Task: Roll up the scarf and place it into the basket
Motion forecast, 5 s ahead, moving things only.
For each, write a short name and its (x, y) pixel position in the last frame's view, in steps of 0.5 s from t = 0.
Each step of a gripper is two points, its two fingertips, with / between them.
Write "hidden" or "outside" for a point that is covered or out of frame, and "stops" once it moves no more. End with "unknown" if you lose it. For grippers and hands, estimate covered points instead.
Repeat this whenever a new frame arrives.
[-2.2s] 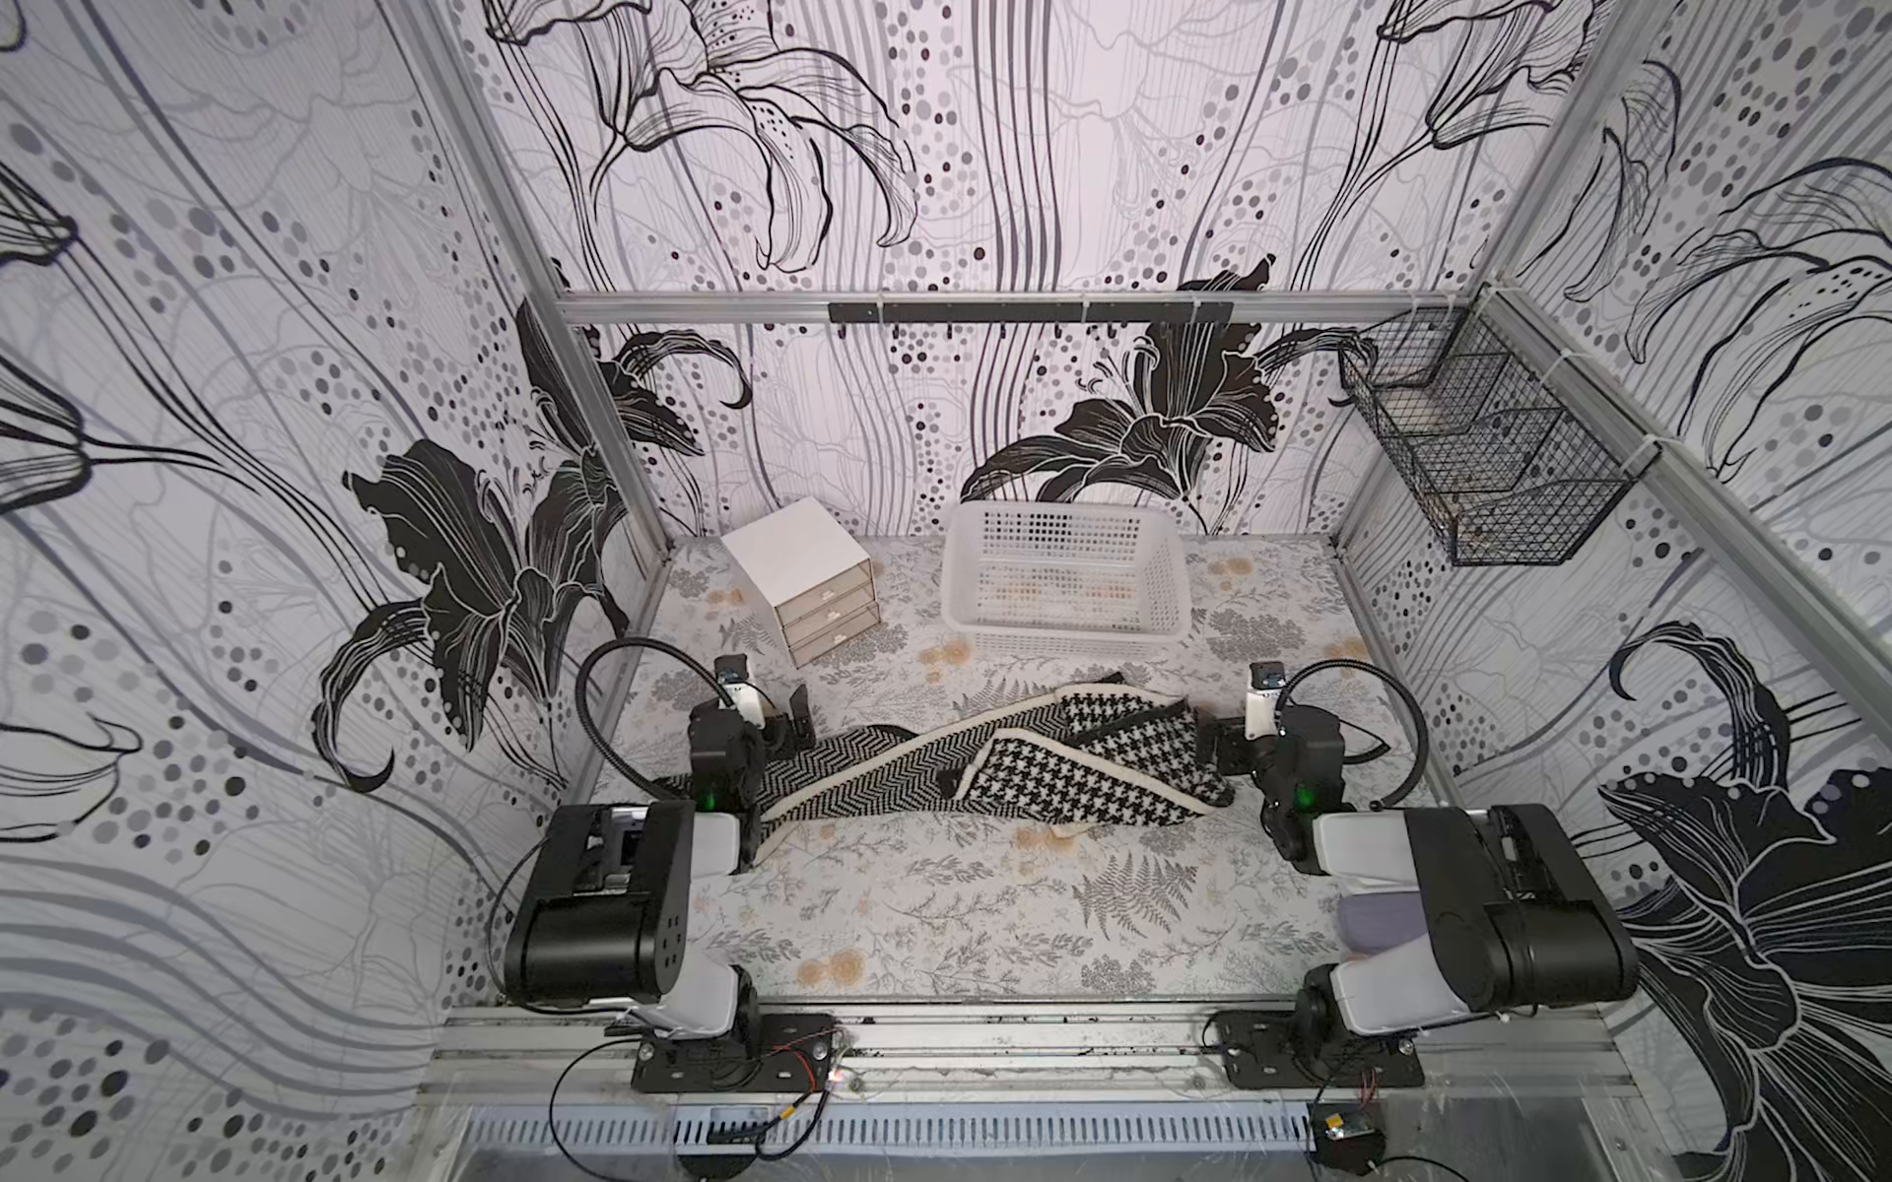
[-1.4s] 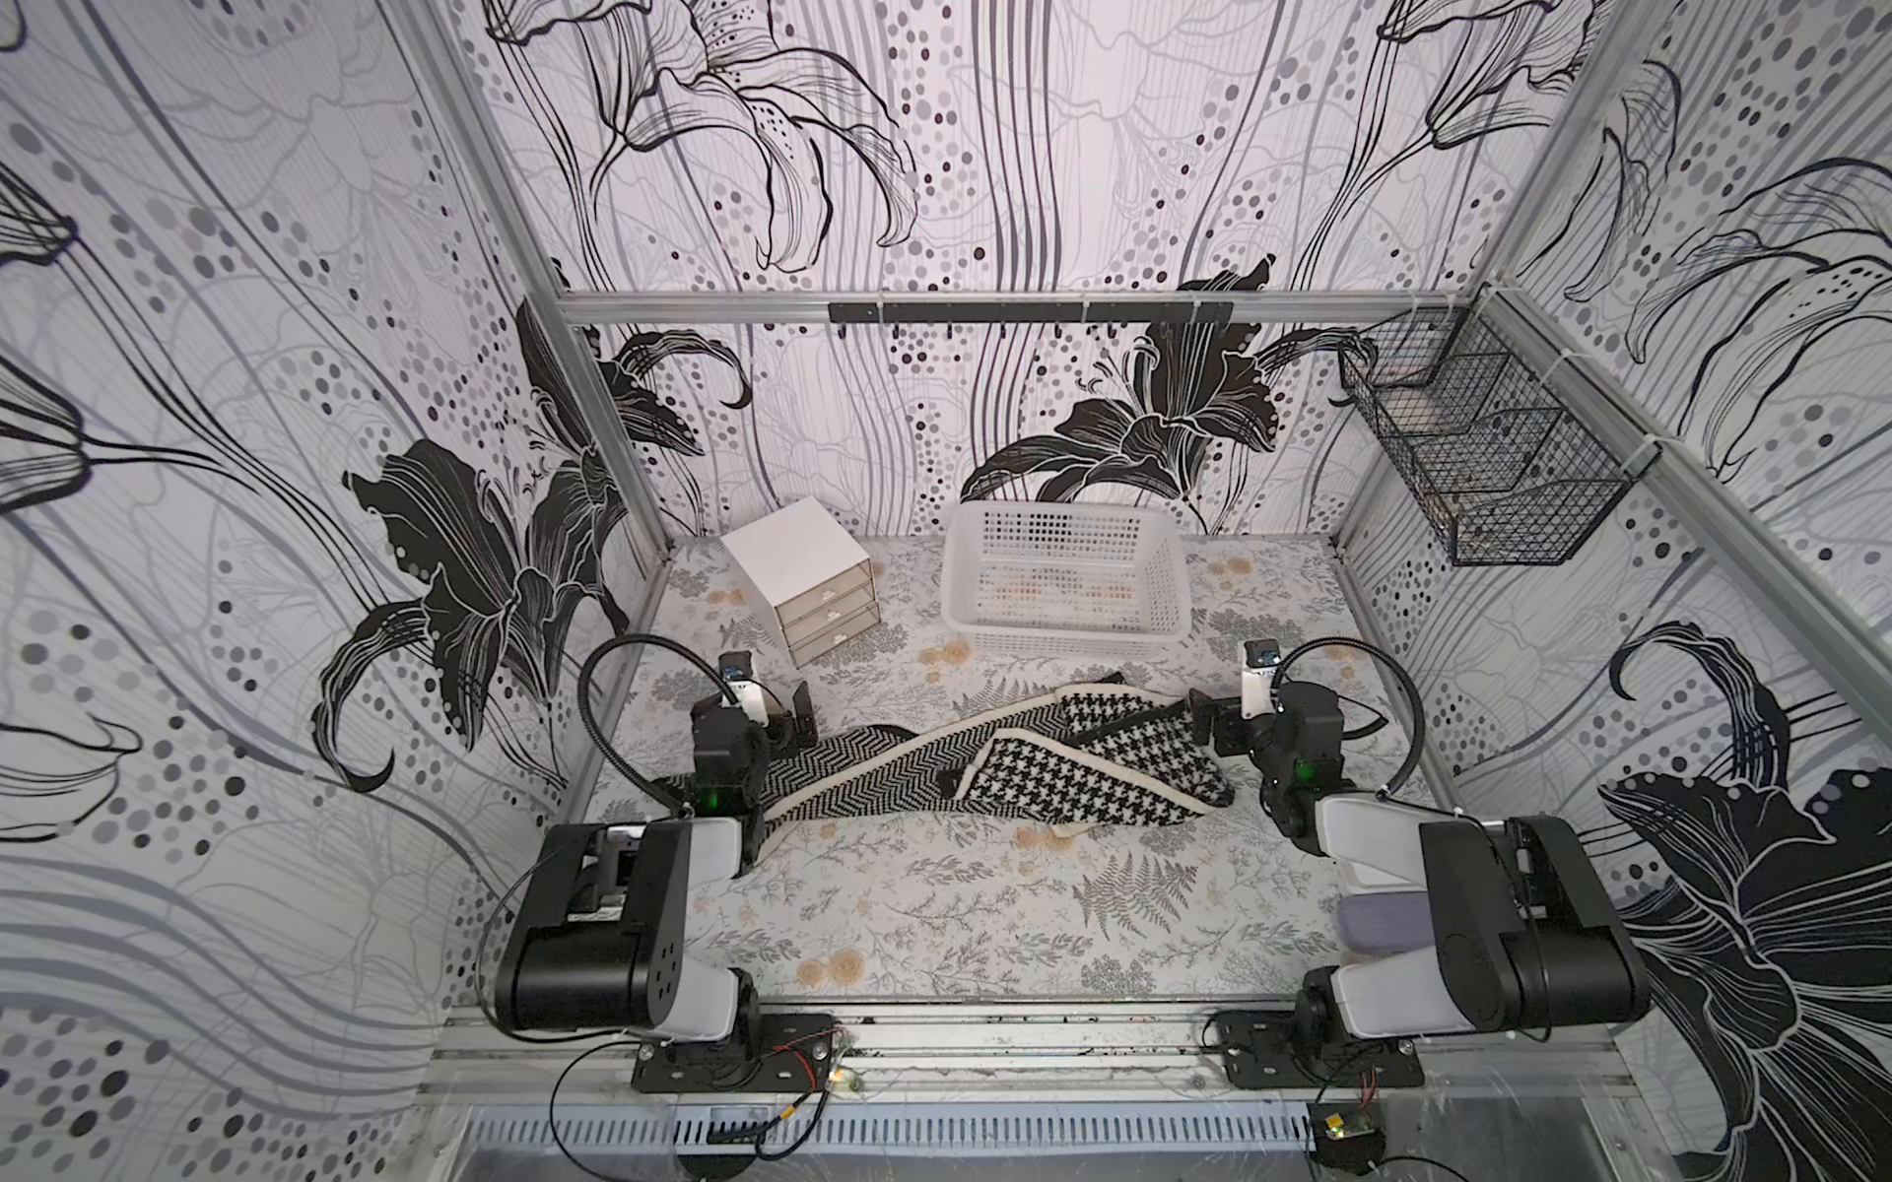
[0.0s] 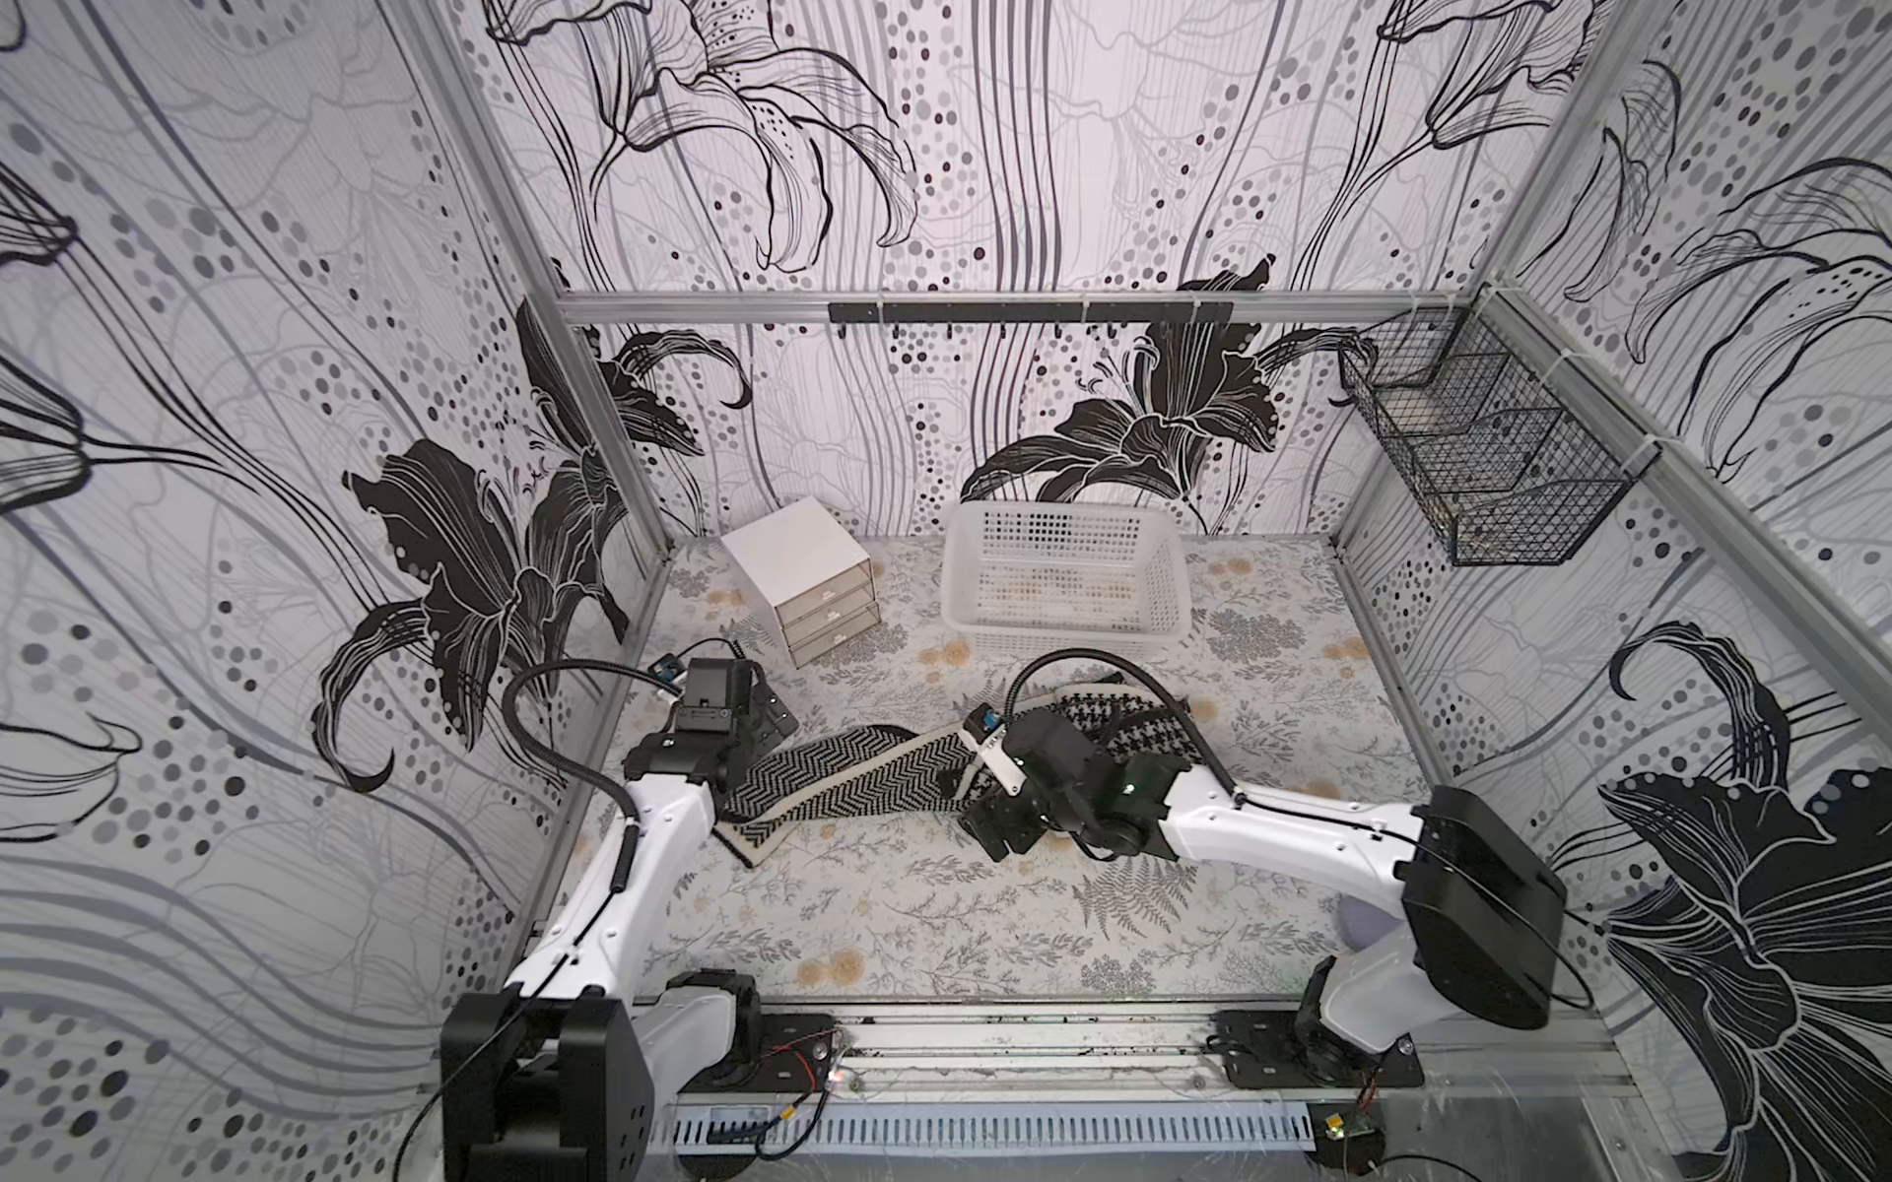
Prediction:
black and white patterned scarf: (990, 762) (990, 764) (992, 770) (1002, 778) (1017, 783) (1022, 785) (1020, 798) (1038, 804) (1062, 803) stops
robot's left gripper: (711, 760)/(774, 711) (738, 821)/(785, 769) (778, 829)/(778, 828) (755, 812)/(756, 811) (756, 752)/(757, 751) (749, 777)/(806, 722) (750, 796)/(808, 742) (735, 807)/(788, 751) (812, 770)/(867, 726) (823, 723)/(885, 690) (845, 727)/(900, 705)
robot's right gripper: (963, 822)/(1010, 777) (1014, 778)/(1016, 777) (1090, 775)/(1092, 774) (1190, 749)/(1192, 748) (1251, 677)/(1254, 676) (1243, 678)/(1246, 677) (1086, 770)/(1088, 769) (1097, 786)/(1099, 785) (1156, 780)/(1158, 780) stops

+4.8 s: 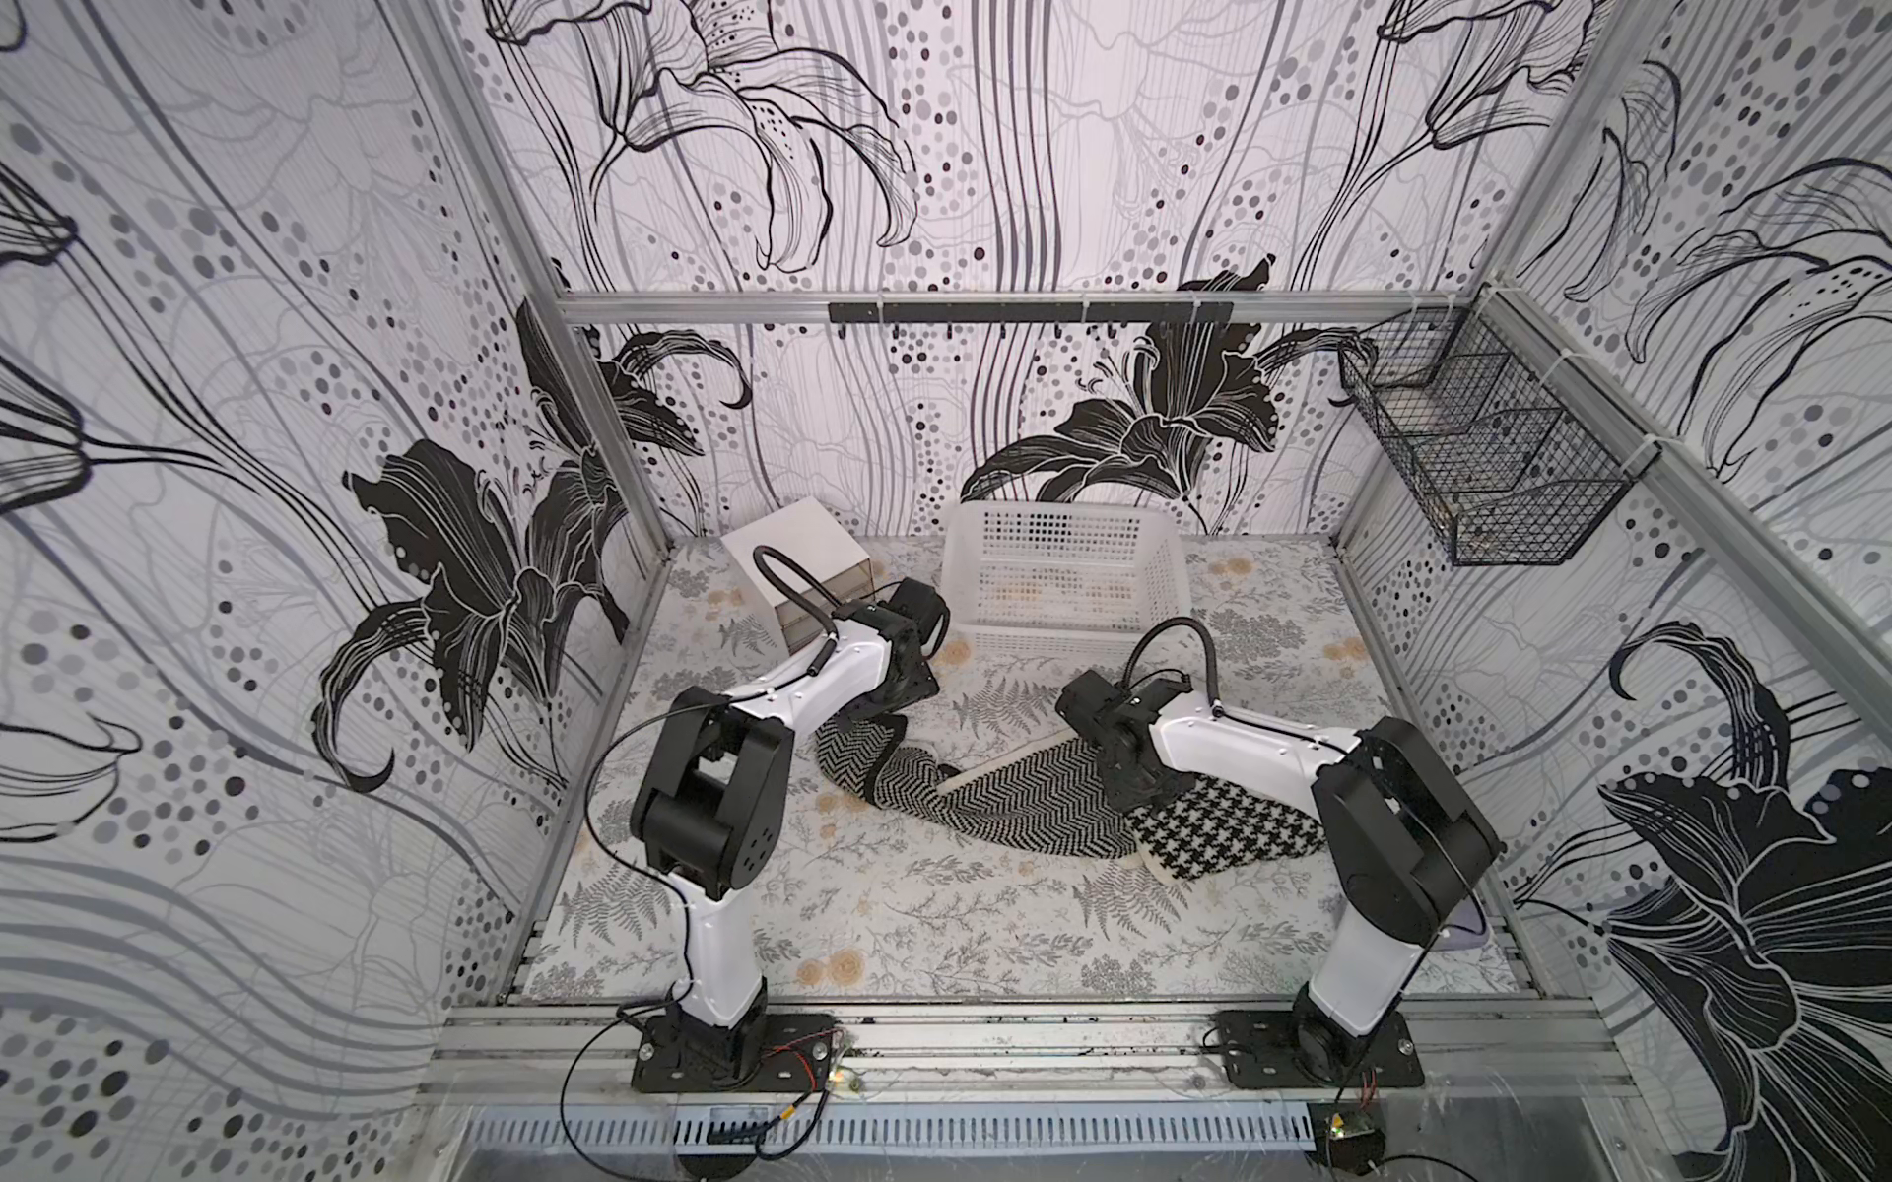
black and white patterned scarf: (1067, 801) (1067, 801) (1064, 795) (1059, 788) (1054, 779) (1053, 775) (1055, 771) (1068, 767) (1079, 766) (1088, 768) (1100, 771)
robot's left gripper: (846, 713)/(903, 688) (853, 730)/(903, 712) (846, 721)/(846, 721) (733, 787)/(743, 778) (761, 796)/(817, 754) (778, 840)/(834, 792) (752, 826)/(752, 825) (733, 858)/(778, 802) (777, 816)/(779, 813) (689, 817)/(690, 817) (669, 840)/(695, 797)
robot's right gripper: (1150, 789)/(1152, 788) (1149, 792)/(1151, 791) (1148, 791)/(1150, 790) (1136, 766)/(1138, 766) (1146, 724)/(1148, 723) (1168, 686)/(1170, 685) (1234, 625)/(1236, 625) (1347, 586)/(1350, 586) (1326, 627)/(1328, 627) (1493, 532)/(1496, 532) (1518, 546)/(1521, 546)

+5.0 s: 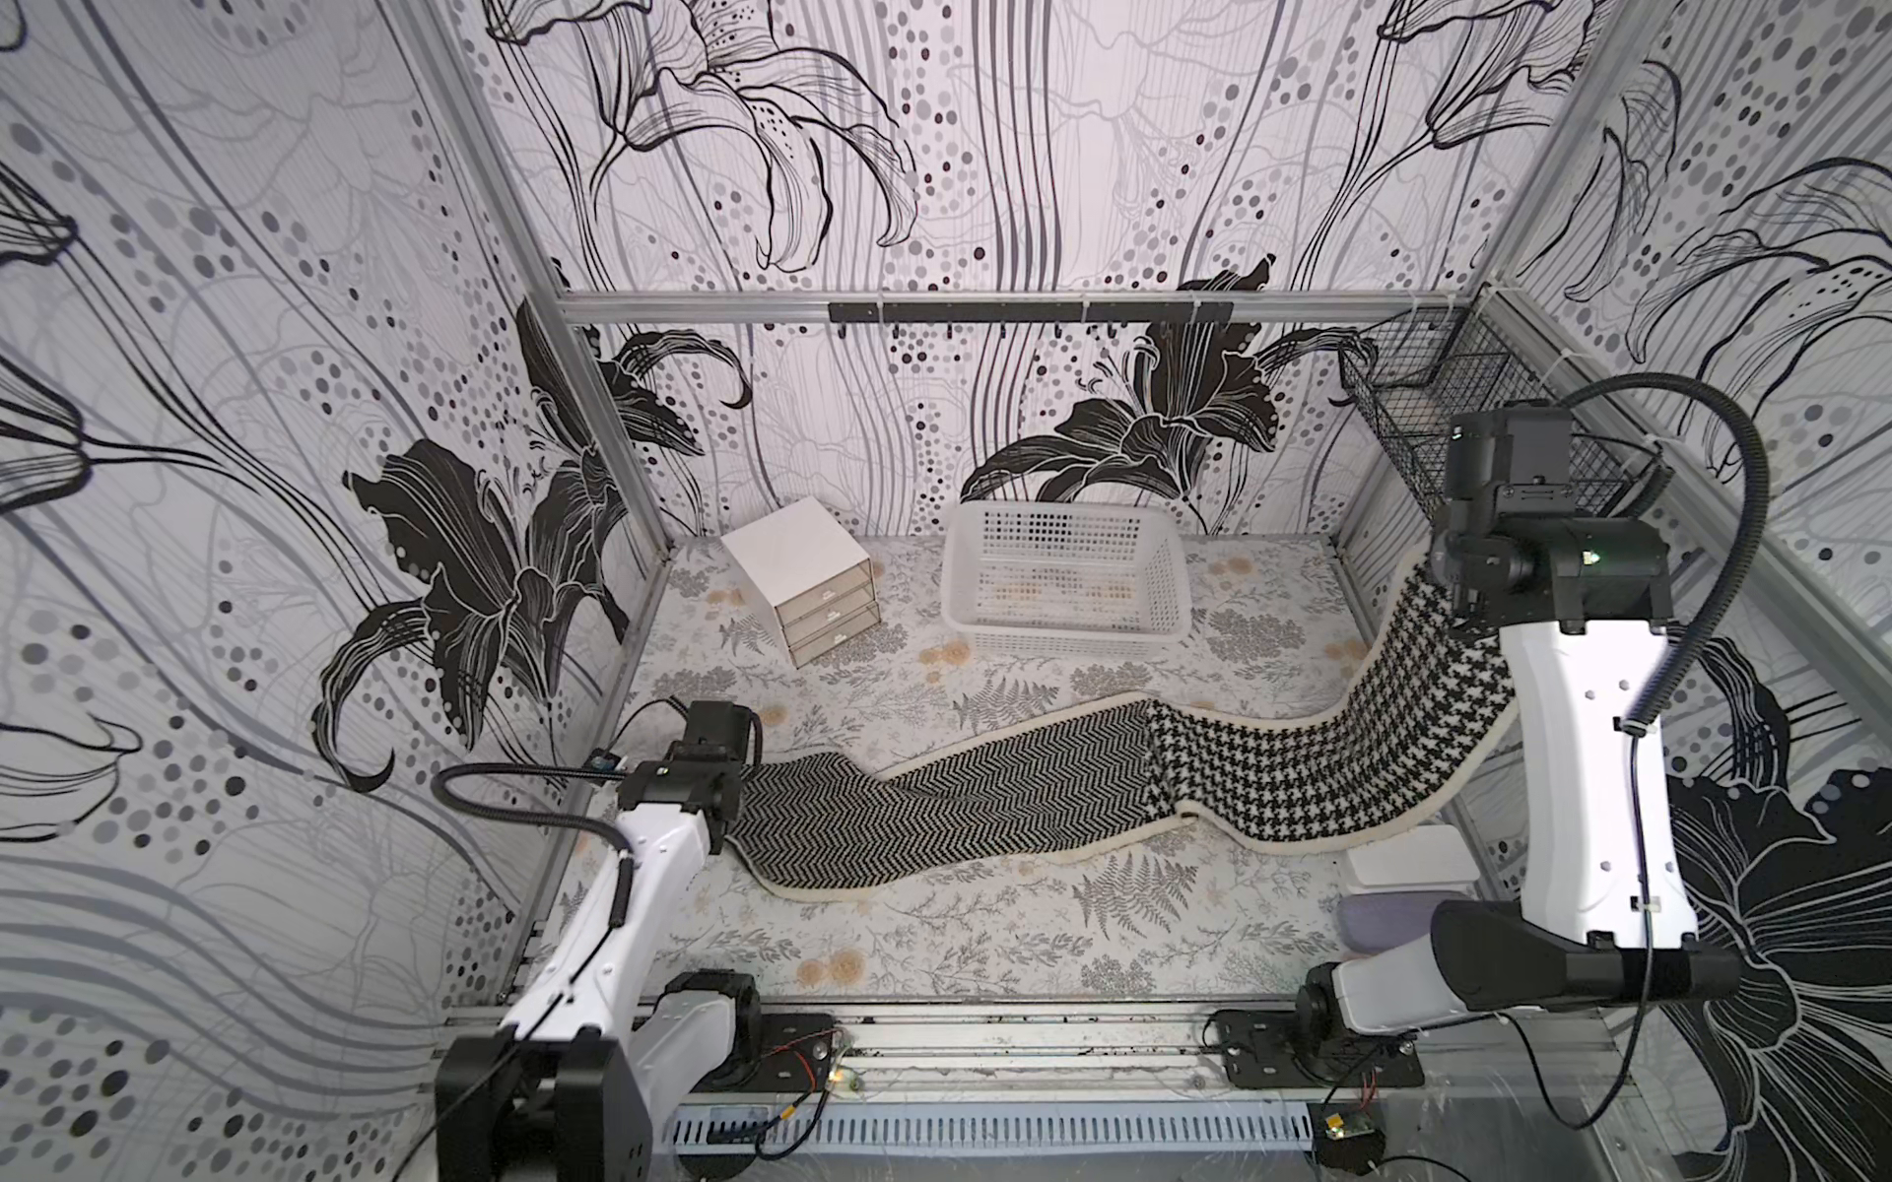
black and white patterned scarf: (1100, 771) (1036, 795) (970, 832) (970, 828) (970, 827) (970, 827) (970, 827) (961, 816) (958, 788) (937, 781) (929, 786)
robot's left gripper: (669, 840)/(695, 798) (638, 840)/(687, 762) (642, 818)/(696, 746) (805, 806)/(861, 760) (850, 796)/(884, 768) (851, 802)/(860, 794) (855, 796)/(855, 796) (835, 786)/(835, 786) (799, 737)/(799, 737) (749, 681)/(749, 681) (616, 856)/(659, 783)
robot's right gripper: (1518, 546)/(1521, 546) (1125, 660)/(1127, 659) (917, 739)/(997, 708) (1104, 755)/(1182, 745) (1119, 763)/(1198, 754) (1146, 762)/(1218, 760) (1169, 777)/(1236, 778) (1171, 796)/(1203, 796) (1243, 769)/(1245, 770) (1225, 745)/(1286, 759) (1196, 760)/(1256, 769)

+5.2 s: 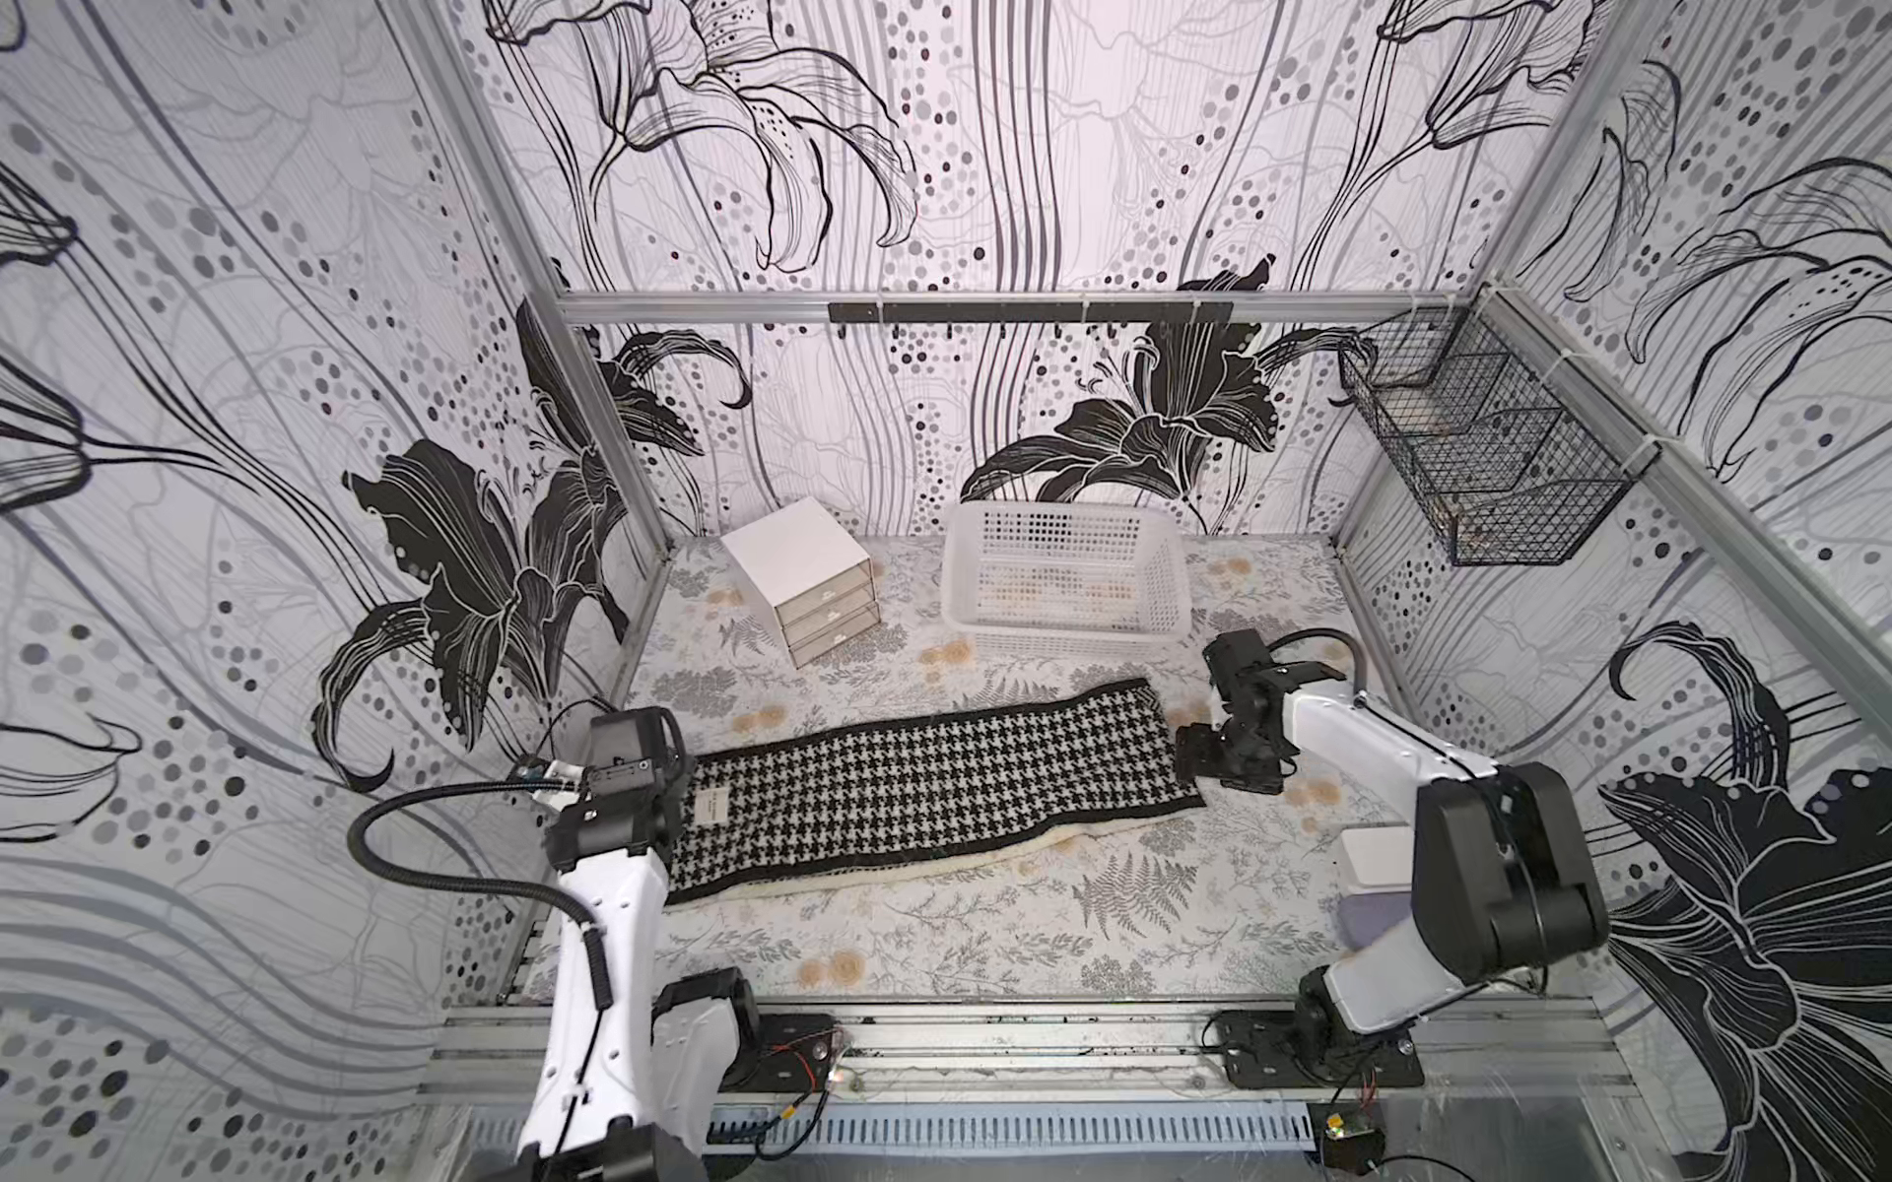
black and white patterned scarf: (928, 789) (952, 789) (1005, 794) (940, 808) (928, 803) (918, 800) (896, 800) (888, 807) (909, 810) (946, 816) (948, 817)
robot's left gripper: (611, 846)/(655, 767) (720, 799)/(771, 739) (736, 749)/(787, 692) (682, 759)/(727, 694) (825, 783)/(873, 745) (849, 774)/(850, 774) (779, 767)/(779, 767) (805, 764)/(830, 746) (988, 716)/(988, 716) (1034, 728)/(1034, 728) (998, 766)/(1037, 751)
robot's right gripper: (1177, 778)/(1234, 785) (1219, 780)/(1221, 780) (1213, 719)/(1216, 719) (870, 819)/(881, 812) (978, 798)/(1028, 782) (1044, 788)/(1095, 779) (1030, 786)/(1068, 778) (996, 803)/(997, 803) (1033, 829)/(1034, 829) (1080, 828)/(1081, 827) (1055, 784)/(1056, 784)

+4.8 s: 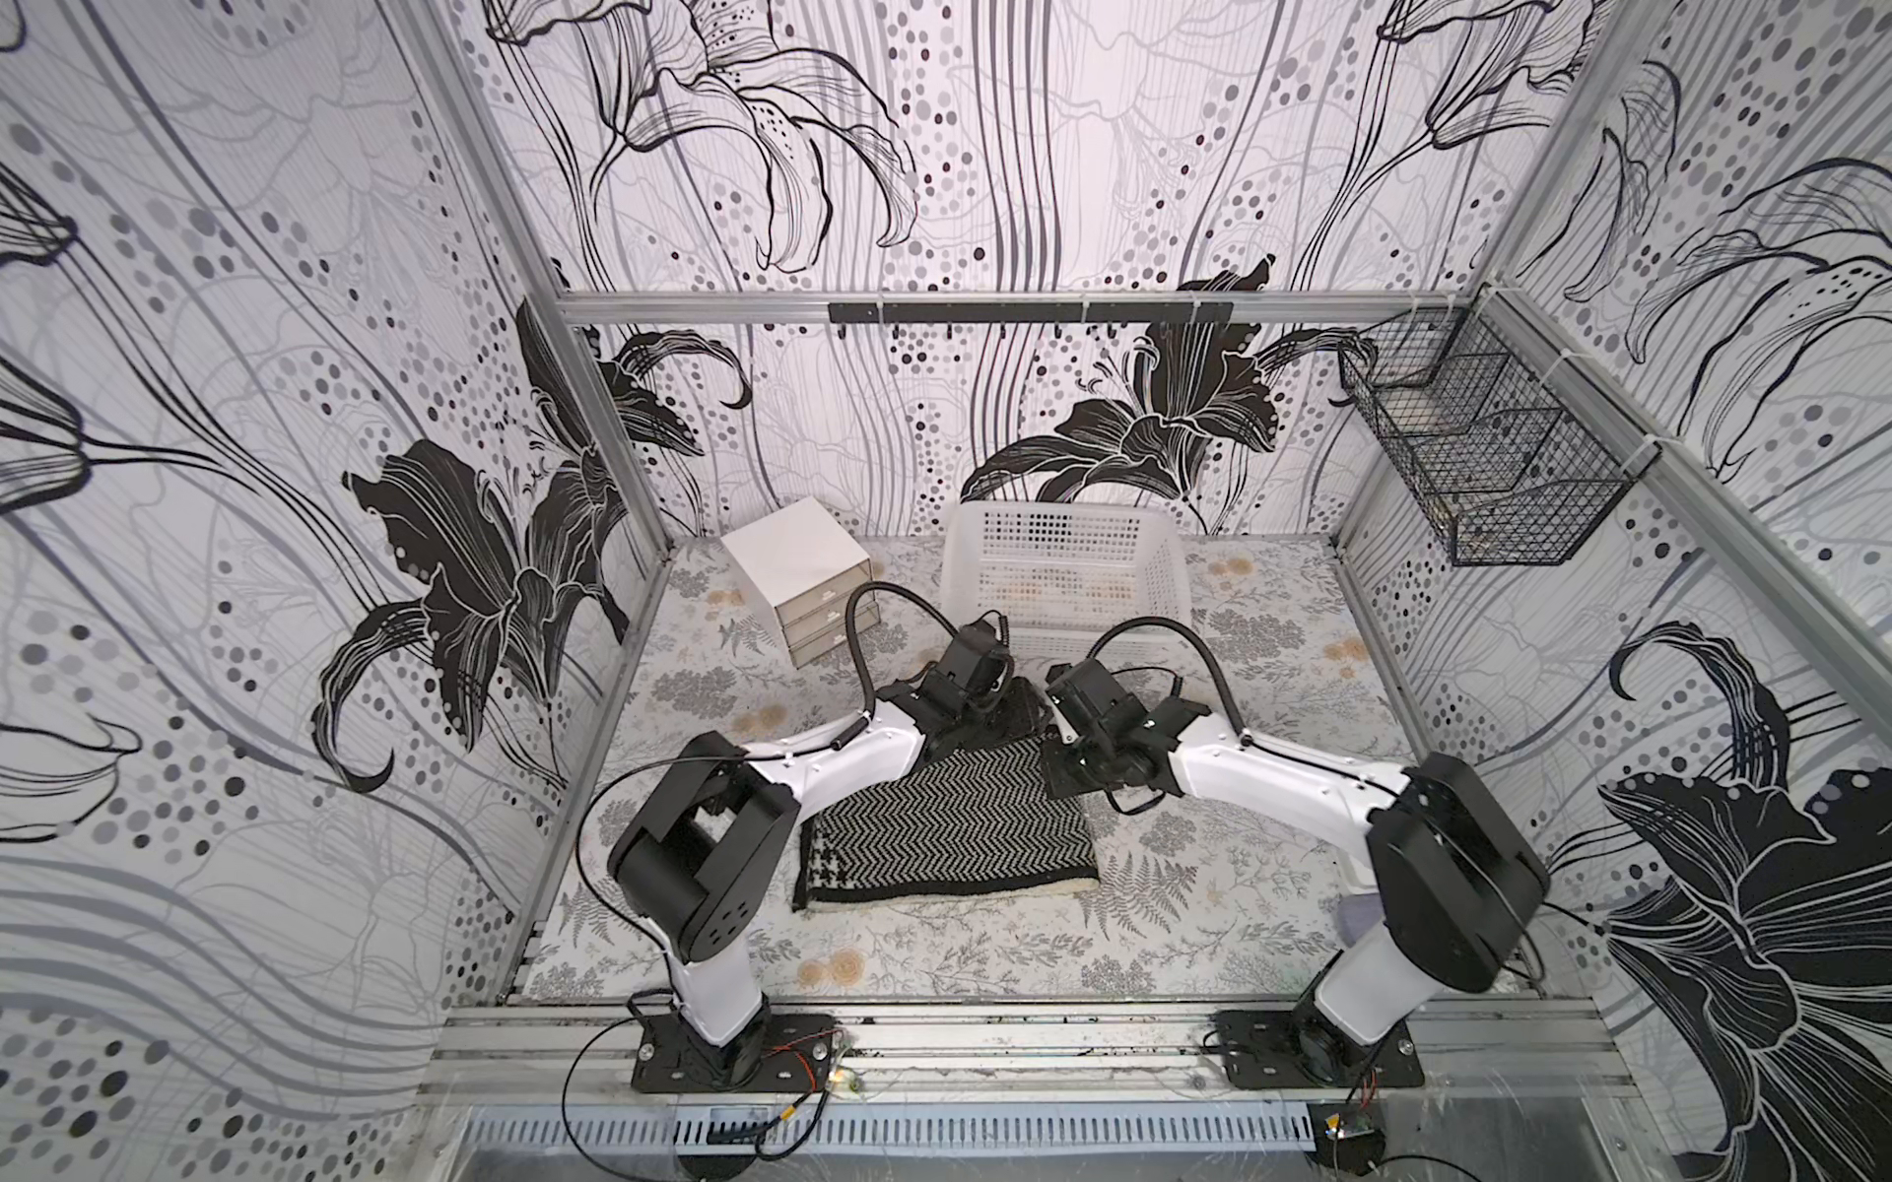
black and white patterned scarf: (946, 816) (952, 819) (952, 819) (970, 819) (976, 816) (936, 823) (914, 824) (908, 817) stops
robot's left gripper: (1027, 720)/(1048, 712) (1004, 783)/(1032, 775) (1008, 797)/(1014, 796) (1030, 806)/(1050, 803) (1027, 807)/(1047, 803) (966, 796)/(986, 789) (920, 813)/(940, 806) (933, 812)/(952, 804) (958, 798)/(976, 790) stops
robot's right gripper: (1052, 772)/(1053, 772) (1072, 781)/(1082, 779) (1078, 812)/(1084, 811) (1109, 815)/(1110, 815) (1101, 805)/(1102, 805) (1043, 817)/(1044, 817) (1015, 806)/(1016, 805) (983, 817)/(983, 817) (973, 814)/(974, 814) (991, 812)/(1010, 809) (1014, 819)/(1052, 814)

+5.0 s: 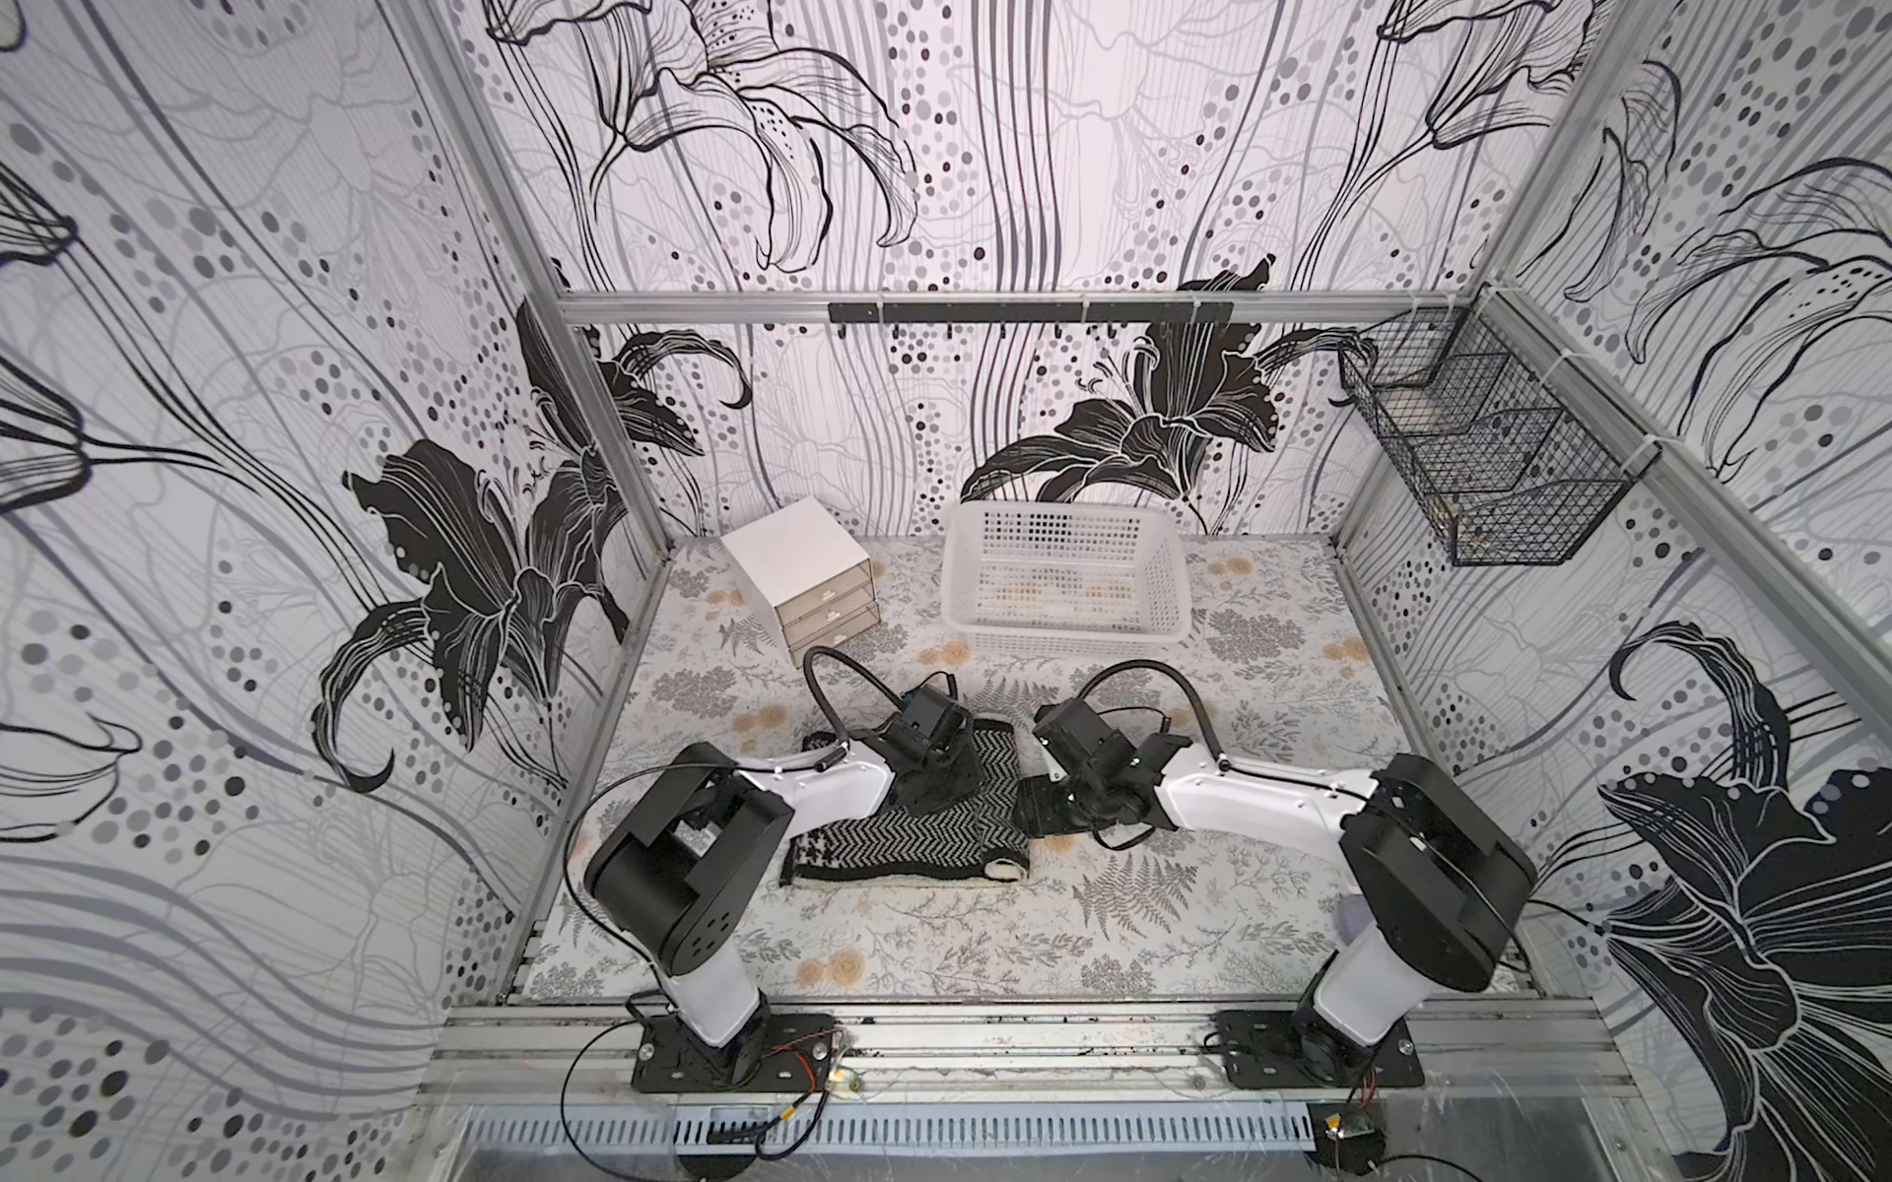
black and white patterned scarf: (913, 804) (913, 804) (1007, 824) (1022, 827) (1017, 826) (1009, 824) (1002, 821) (996, 821) (978, 816) stops
robot's left gripper: (964, 787)/(977, 780) (968, 790)/(982, 784) (1014, 795)/(1033, 789) (1053, 781)/(1072, 776) (1079, 787)/(1079, 787) (1069, 792)/(1069, 792) (1039, 790)/(1039, 790) stops
robot's right gripper: (1014, 819)/(1052, 814) (1018, 811)/(1020, 811) (1122, 822)/(1124, 822) (1122, 822)/(1124, 821) (1116, 819)/(1118, 818) (1100, 818)/(1130, 814) (1124, 823)/(1161, 819) (1067, 808)/(1094, 810) (1044, 806)/(1064, 813) (1068, 793)/(1089, 803) (1047, 792)/(1066, 802)

